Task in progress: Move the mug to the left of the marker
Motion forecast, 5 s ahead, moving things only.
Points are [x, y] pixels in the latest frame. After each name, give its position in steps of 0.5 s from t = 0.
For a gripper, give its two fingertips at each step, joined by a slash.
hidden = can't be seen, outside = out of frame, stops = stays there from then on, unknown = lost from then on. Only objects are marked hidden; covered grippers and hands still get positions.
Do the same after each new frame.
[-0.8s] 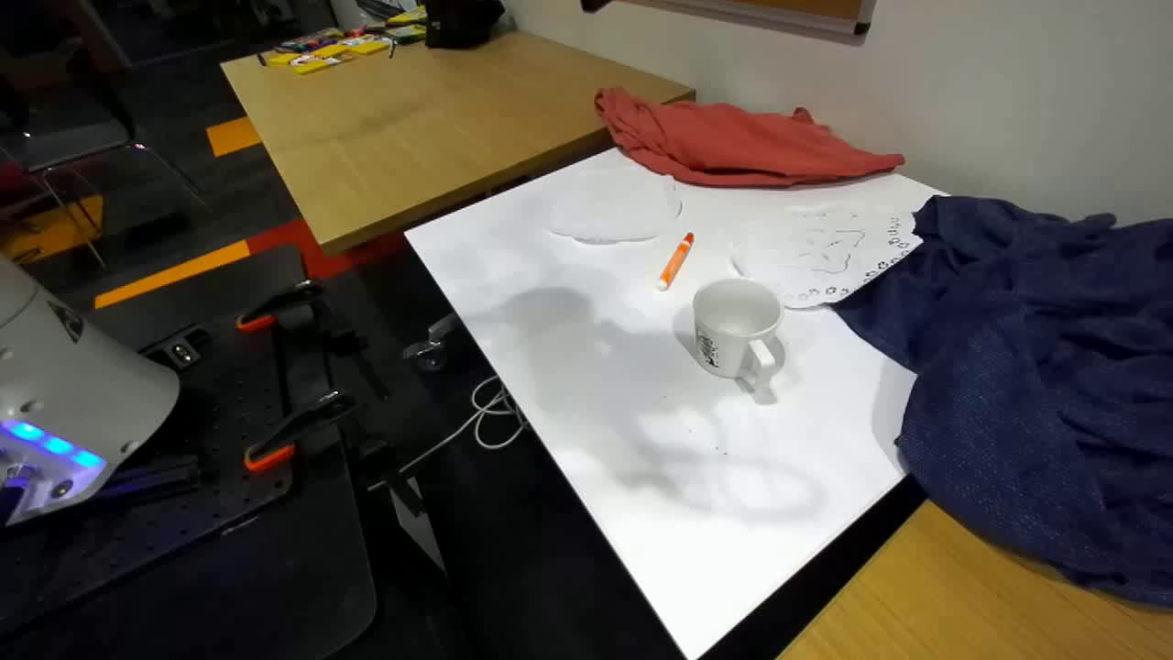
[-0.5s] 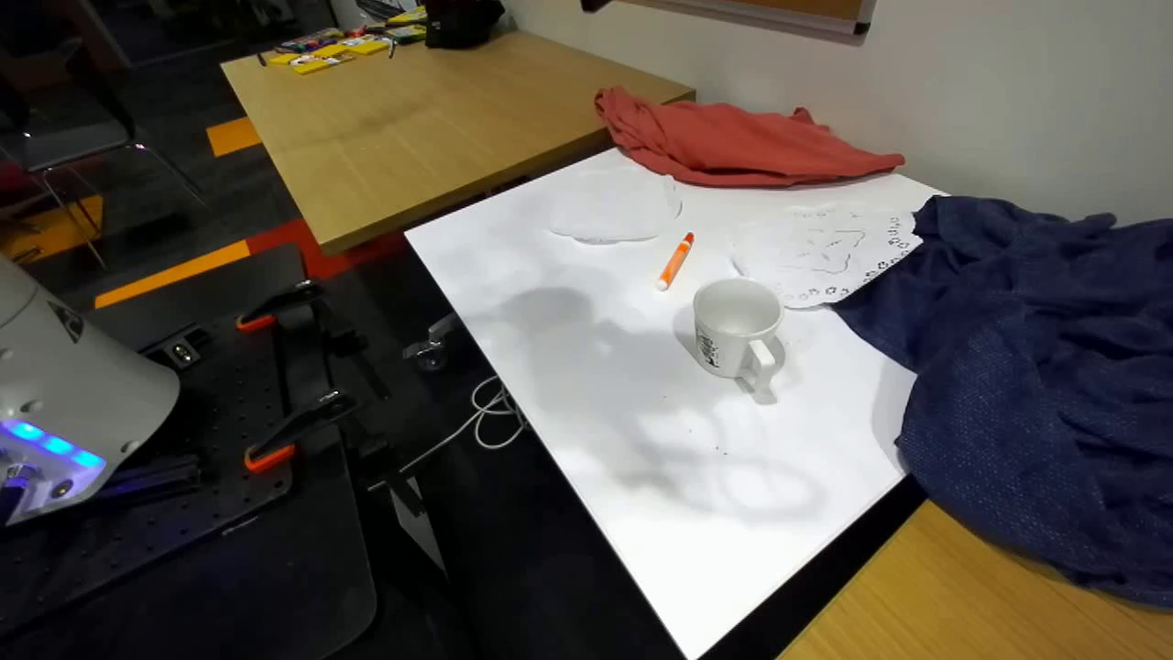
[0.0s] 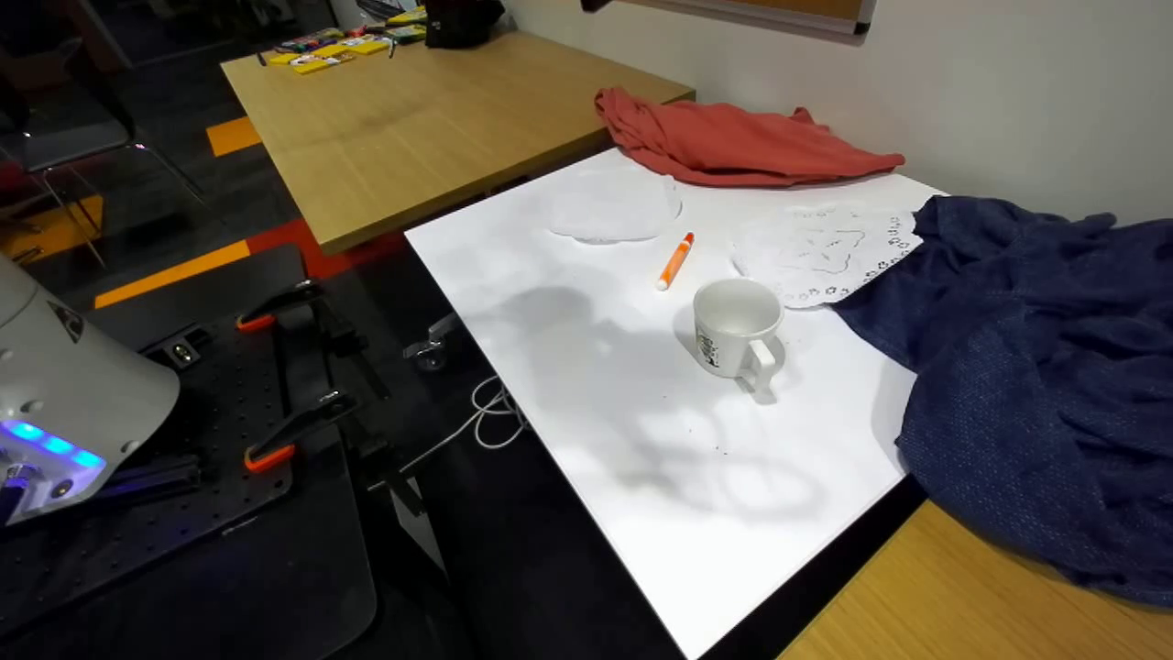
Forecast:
white printed mug: [737, 330] [737, 330] [737, 330] [737, 330] [737, 330] [737, 330] [737, 330] [739, 331] [747, 336] [742, 328] [700, 305]
gripper: [606, 0]/outside [610, 42]/[524, 25] [670, 111]/[587, 93] [707, 183]/[632, 157] [736, 254]/[666, 222] [744, 300]/[680, 265] [744, 317]/[682, 282] [735, 324]/[695, 301] [719, 315]/[710, 310] [721, 309]/[714, 305] [676, 284]/[669, 280]

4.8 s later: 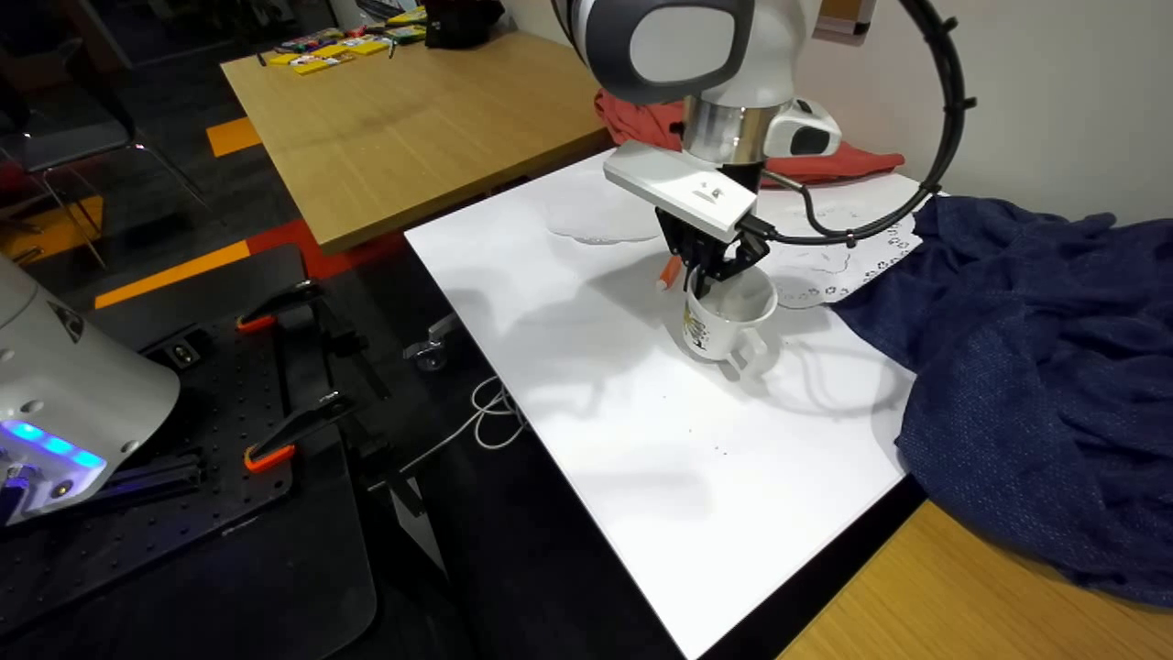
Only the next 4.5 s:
white printed mug: [729, 315] [656, 290] [589, 262] [569, 220] [576, 228] [584, 236] stops
gripper: [702, 294]/[695, 289] [626, 272]/[620, 269] [562, 247]/[555, 245] [539, 210]/[532, 209] [541, 212]/[534, 212] [555, 228]/[549, 228] [569, 233]/[558, 233] [587, 219]/[543, 222] [596, 171]/[534, 177] [591, 122]/[526, 131]

